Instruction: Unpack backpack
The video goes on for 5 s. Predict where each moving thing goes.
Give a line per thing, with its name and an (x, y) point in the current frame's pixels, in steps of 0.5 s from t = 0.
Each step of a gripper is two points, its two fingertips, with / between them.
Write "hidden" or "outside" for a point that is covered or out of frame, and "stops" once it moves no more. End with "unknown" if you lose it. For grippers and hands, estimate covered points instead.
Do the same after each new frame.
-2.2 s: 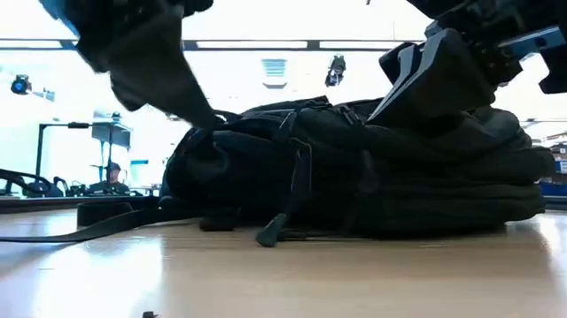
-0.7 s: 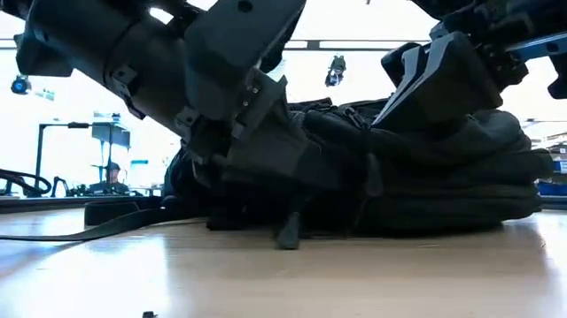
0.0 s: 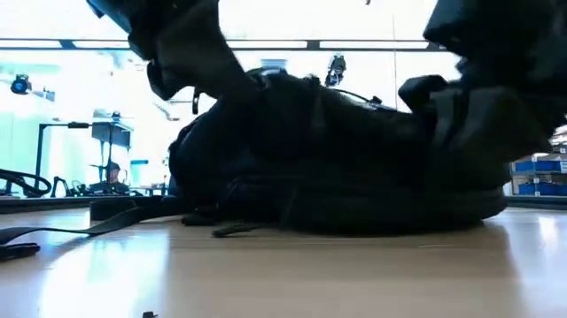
black backpack: (338, 160) (343, 161) (347, 163) (350, 154) (351, 154) (351, 157) (351, 159) (352, 162) (353, 163) (353, 163) (366, 162)
left gripper: (253, 99)/(260, 92) (282, 100)/(288, 92) (310, 102)/(316, 92) (287, 50)/(294, 41) (286, 0)/(293, 0) outside outside (243, 126)/(263, 97) (198, 110)/(240, 74) (200, 196)/(238, 152) (266, 205)/(281, 165)
right gripper: (436, 175)/(427, 168) (419, 157)/(411, 150) (403, 140)/(395, 133) (410, 107)/(401, 100) (383, 80)/(375, 72) (376, 77)/(369, 66) (363, 72)/(356, 63) (334, 53)/(329, 46) (345, 61)/(339, 55) (346, 69)/(342, 64) (346, 72)/(342, 66)

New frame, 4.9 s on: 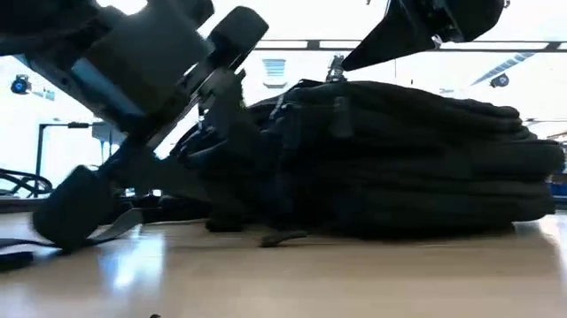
left gripper: (264, 219)/(276, 178) (273, 150)/(298, 111) (259, 139)/(283, 99) (277, 135)/(307, 92) (295, 131)/(332, 84) (321, 126)/(347, 103) (300, 70)/(306, 58) (262, 103)/(271, 89) (263, 121)/(281, 95) (264, 139)/(291, 101) (264, 148)/(297, 102)
right gripper: (346, 72)/(341, 65) (349, 76)/(344, 70) (357, 77)/(352, 72) (357, 77)/(352, 72) (357, 77)/(352, 72) (357, 76)/(351, 70) (360, 77)/(353, 71) (379, 101)/(372, 95) (386, 101)/(379, 95) (393, 102)/(386, 96) (399, 102)/(392, 95)

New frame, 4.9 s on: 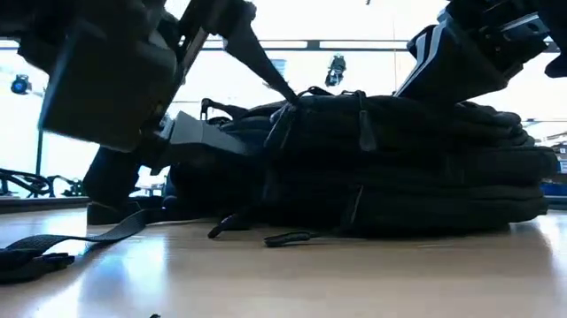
black backpack: (361, 167) (357, 163) (353, 159) (349, 155) (346, 158) (330, 164) (337, 157) (363, 153) (385, 160) (403, 158) (406, 160)
left gripper: (264, 154)/(299, 105) (263, 126)/(289, 90) (262, 98)/(278, 75) (261, 70)/(268, 60) (237, 73)/(242, 63) (197, 117)/(203, 109) (220, 101)/(227, 91) (243, 101)/(250, 89) (211, 152)/(218, 147) (255, 86)/(266, 83) (395, 129)/(427, 102)
right gripper: (399, 102)/(392, 96) (400, 99)/(393, 92) (402, 95)/(395, 88) (404, 91)/(397, 84) (403, 105)/(395, 98) (422, 127)/(414, 120) (412, 71)/(404, 63) (435, 52)/(425, 42) (514, 104)/(504, 97) (551, 99)/(540, 92) (549, 101)/(539, 94)

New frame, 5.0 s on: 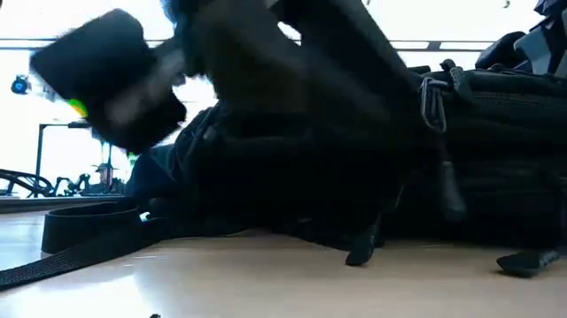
black backpack: (406, 160) (406, 160) (406, 159) (406, 156) (406, 154) (402, 144) (400, 149) (413, 158) (421, 159) stops
left gripper: (395, 129)/(427, 102) (404, 176)/(464, 101) (409, 170)/(450, 104) (402, 121)/(430, 75) (396, 72)/(410, 47) (390, 32)/(399, 21) (344, 63)/(355, 52) (241, 127)/(250, 121) (217, 111)/(224, 110) (268, 32)/(274, 30) (322, 90)/(343, 66)
right gripper: (549, 101)/(539, 94) (549, 103)/(539, 96) (547, 103)/(537, 96) (552, 96)/(541, 89) (556, 89)/(545, 82) (532, 65)/(521, 58) (491, 60)/(481, 52) (531, 78)/(520, 71) (543, 78)/(532, 70) (503, 59)/(493, 49) (496, 69)/(487, 61)

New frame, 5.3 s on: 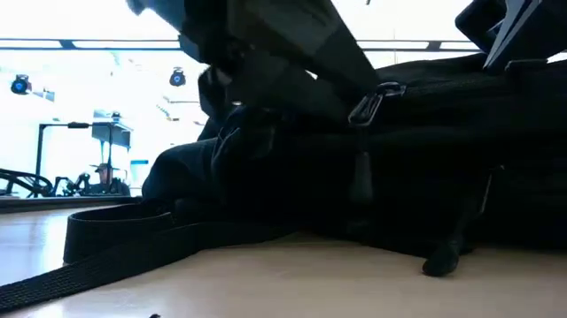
black backpack: (421, 156) (420, 158) (404, 159) (384, 160) (372, 163) (357, 164) (333, 163) (314, 163) (314, 163) (318, 162) (323, 162)
left gripper: (353, 122)/(382, 87) (381, 147)/(398, 132) (328, 141)/(337, 134) (251, 126)/(259, 120) (209, 129)/(216, 122) (182, 122)/(188, 116) (151, 129)/(157, 125) (179, 76)/(186, 64) (180, 70)/(187, 56) (165, 87)/(171, 75) (150, 104)/(155, 94)
right gripper: (492, 74)/(484, 68) (493, 86)/(485, 79) (459, 61)/(451, 53) (413, 24)/(405, 14) (374, 83)/(366, 75) (363, 116)/(355, 109) (393, 96)/(386, 90) (376, 99)/(370, 93) (381, 101)/(376, 95) (398, 100)/(393, 94) (415, 100)/(410, 94)

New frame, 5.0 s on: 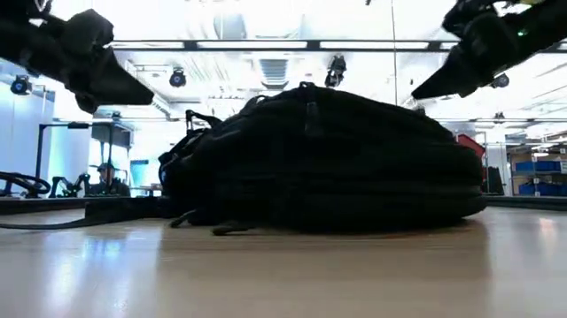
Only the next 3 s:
left gripper: (150, 104)/(154, 95) (135, 83)/(140, 75) (127, 68)/(131, 62) (139, 78)/(142, 72) (142, 91)/(144, 85) (143, 104)/(146, 98) (144, 112)/(146, 107)
right gripper: (415, 100)/(411, 94) (439, 93)/(435, 86) (457, 90)/(453, 83) (456, 100)/(452, 95) stops

